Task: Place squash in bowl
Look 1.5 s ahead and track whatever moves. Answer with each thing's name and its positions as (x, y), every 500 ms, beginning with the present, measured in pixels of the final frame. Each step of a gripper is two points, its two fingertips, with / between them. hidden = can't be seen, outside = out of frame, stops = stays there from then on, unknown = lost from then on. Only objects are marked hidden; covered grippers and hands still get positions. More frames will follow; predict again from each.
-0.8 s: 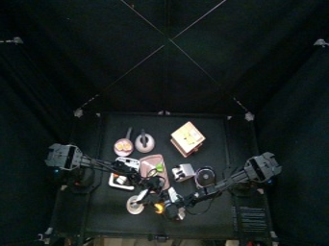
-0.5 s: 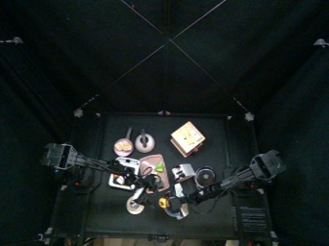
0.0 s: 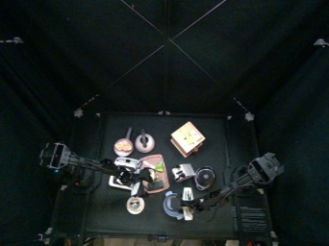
robot's left gripper: (155, 186)/(151, 197) (149, 181)/(146, 192) stops

